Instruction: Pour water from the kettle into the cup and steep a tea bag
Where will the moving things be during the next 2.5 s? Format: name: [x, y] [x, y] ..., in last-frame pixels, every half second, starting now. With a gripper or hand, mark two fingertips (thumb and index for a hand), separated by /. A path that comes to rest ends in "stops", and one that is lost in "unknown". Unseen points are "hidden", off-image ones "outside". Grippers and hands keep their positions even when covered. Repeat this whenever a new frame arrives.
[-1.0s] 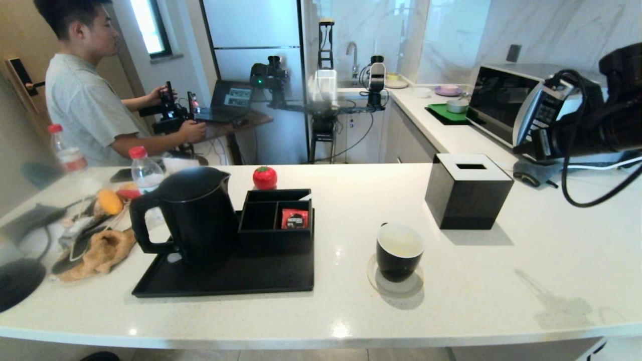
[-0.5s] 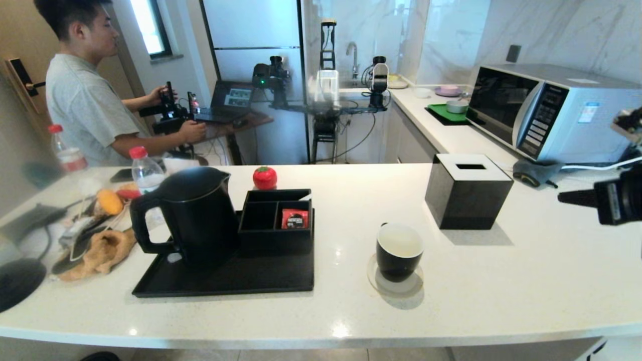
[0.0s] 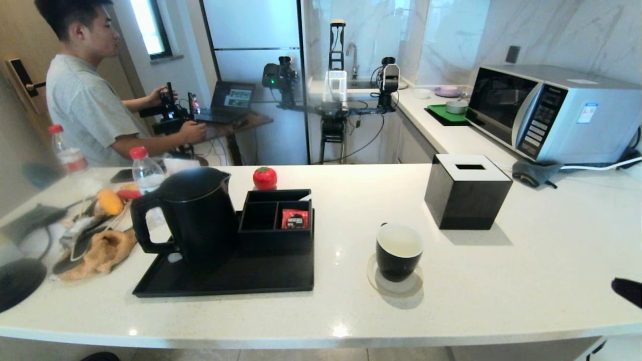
hand on the left: [166, 91]/[169, 86] [166, 92]/[169, 87] [165, 93]/[168, 88] [160, 101]/[164, 99] [154, 108]/[158, 111] [152, 108]/[156, 111]
hand on the right: [197, 122]/[207, 125] [197, 123]/[207, 125] [196, 123]/[206, 126] [199, 126]/[209, 129] [199, 133]/[208, 137] [197, 138]/[205, 141]
robot's right gripper: [612, 280]/[613, 280] outside outside outside outside outside

